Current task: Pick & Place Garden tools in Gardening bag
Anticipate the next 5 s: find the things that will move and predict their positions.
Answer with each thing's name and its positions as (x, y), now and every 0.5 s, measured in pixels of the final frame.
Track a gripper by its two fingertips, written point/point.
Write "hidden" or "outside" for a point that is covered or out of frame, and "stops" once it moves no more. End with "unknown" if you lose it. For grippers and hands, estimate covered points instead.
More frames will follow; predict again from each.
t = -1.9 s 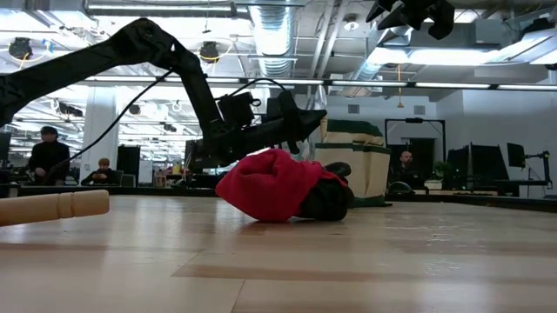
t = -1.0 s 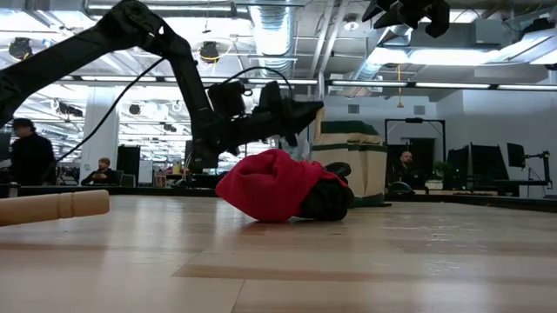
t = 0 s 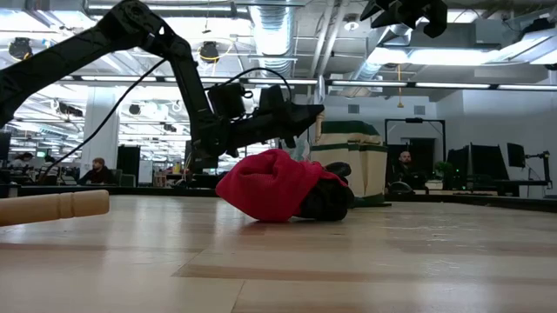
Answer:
wooden-handled metal trowel: (319, 109) (320, 118) (320, 127) (320, 134) (321, 136) (322, 137) (322, 137) (322, 137) (322, 137) (322, 137) hidden
robot's left gripper: (326, 102)/(325, 99) (329, 100)/(328, 97) (332, 116)/(331, 113) (331, 118)/(329, 114) (335, 121)/(333, 118) (314, 98)/(314, 98) (289, 108)/(289, 108) (289, 116)/(289, 116) (288, 123)/(288, 123) (288, 124)/(288, 124) (285, 102)/(285, 102)
robot's right gripper: (361, 19)/(370, 25) (359, 18)/(369, 24) (357, 17)/(367, 24) (354, 17)/(363, 23) (355, 19)/(364, 25) (353, 73)/(369, 87) (354, 112)/(373, 123) (352, 112)/(369, 122) (347, 115)/(362, 125) (354, 121)/(355, 122) (347, 81)/(347, 81)

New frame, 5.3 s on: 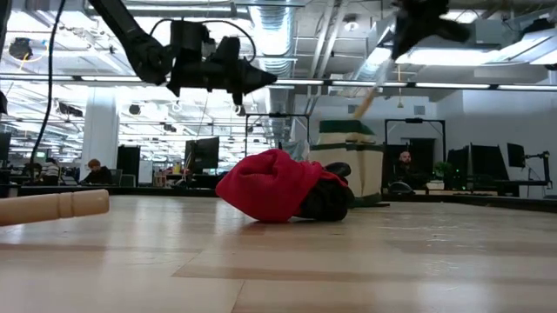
wooden-handled metal trowel: (374, 90) (391, 83) (417, 93) (397, 103) (401, 103) (406, 102) (387, 104) (385, 111) (384, 120) (384, 135) (383, 138)
cream and green gardening bag: (346, 163) (357, 163) (357, 163) (358, 163) (357, 163) (351, 163) (349, 162) (352, 162) (356, 162) stops
robot's left gripper: (277, 74)/(277, 73) (275, 75)/(275, 75) (274, 85)/(274, 84) (275, 85)/(275, 85) (275, 85)/(276, 85) (286, 110)/(286, 109) (306, 121)/(306, 121) (309, 126)/(310, 126) (311, 124)/(311, 124) stops
robot's right gripper: (393, 59)/(393, 59) (413, 51)/(413, 51) (438, 64)/(438, 64) (406, 78)/(406, 78) (407, 73)/(407, 73) (413, 70)/(413, 70) (400, 73)/(400, 73) (397, 79)/(397, 79) (404, 94)/(404, 94) (401, 102)/(401, 102) (393, 114)/(393, 114)

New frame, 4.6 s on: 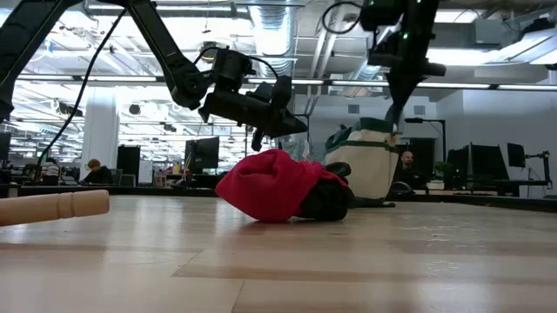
robot's left gripper: (311, 122)/(311, 122) (309, 115)/(309, 115) (287, 90)/(287, 90) (282, 81)/(282, 81) (280, 92)/(280, 90) (275, 96)/(277, 90) (245, 24)/(242, 10) (271, 59)/(271, 17) (299, 119)/(308, 91) (285, 97)/(291, 59) (291, 90)/(287, 43)
robot's right gripper: (399, 109)/(399, 109) (394, 115)/(394, 115) (381, 114)/(387, 115) (385, 114)/(385, 114) (381, 113)/(385, 114) (365, 92)/(379, 98) (391, 45)/(402, 52) (404, 47)/(415, 56) (407, 43)/(418, 53) stops

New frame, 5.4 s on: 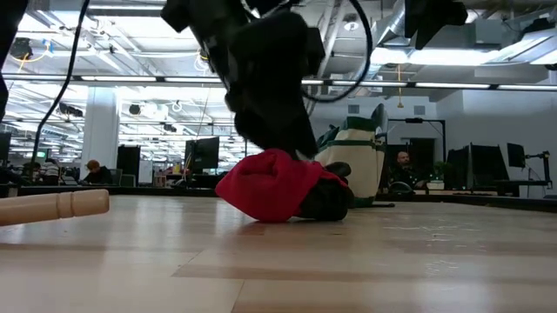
red and black gardening gloves: (285, 186) (289, 143) (298, 92) (319, 75) (341, 97) (348, 105) (352, 114) (350, 118) (350, 118) (350, 121) hidden
robot's left gripper: (295, 121)/(299, 82) (257, 189)/(257, 172) (307, 68)/(313, 61) (333, 63)/(338, 56) (353, 92)/(358, 87) (356, 85)/(362, 80) (361, 101)/(367, 96) (357, 113)/(366, 107) (352, 99)/(369, 86) (351, 112)/(371, 100) (349, 101)/(370, 88)
robot's right gripper: (407, 39)/(417, 49) (408, 39)/(418, 50) (409, 37)/(422, 45) (412, 29)/(426, 37) stops

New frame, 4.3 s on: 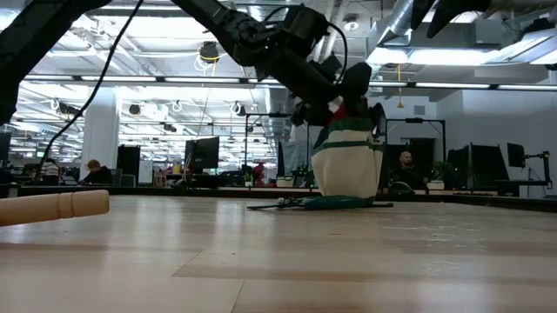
robot's left gripper: (352, 112)/(372, 98) (354, 112)/(375, 99) (320, 62)/(338, 47) (262, 63)/(273, 42) (279, 123)/(288, 103) (305, 168)/(314, 161) (298, 164)/(305, 153) (203, 51)/(203, 11) (19, 43)/outside (22, 132)/outside (8, 162)/outside
robot's right gripper: (412, 30)/(428, 37) (413, 29)/(427, 37) (413, 29)/(427, 37) (415, 30)/(429, 37) (416, 30)/(429, 38) (416, 30)/(429, 38) (416, 29)/(429, 38) (416, 30)/(429, 38) (408, 38)/(422, 46) (405, 45)/(419, 52) (408, 42)/(421, 50)

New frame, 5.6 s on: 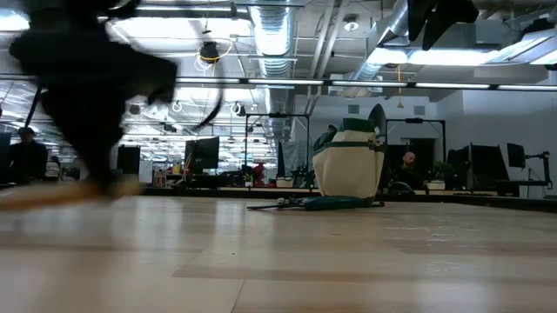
wooden-handled metal trowel: (377, 140) (377, 140) (377, 140) (377, 140) (378, 140) (378, 140) (377, 140) (374, 139) (365, 137) (367, 138) (372, 139)
cream and green gardening bag: (349, 163) (349, 163) (349, 163) (349, 163) (351, 163) (352, 163) (352, 163) (348, 162) (337, 162) (339, 162) (344, 162)
wooden-handled narrow garden tool: (37, 197) (243, 80) (294, 98) (309, 110) (320, 116) (328, 126) (330, 147) (328, 151) (319, 151) stops
robot's left gripper: (79, 156)/(75, 150) (261, 25)/(263, 19) (293, 71)/(296, 67) (314, 81)/(316, 78) (323, 79)/(326, 76) (331, 89)/(334, 86) (337, 112)/(339, 110) (337, 115)/(341, 112) (329, 115)/(332, 112) (328, 102)/(332, 98) (331, 106)/(334, 103)

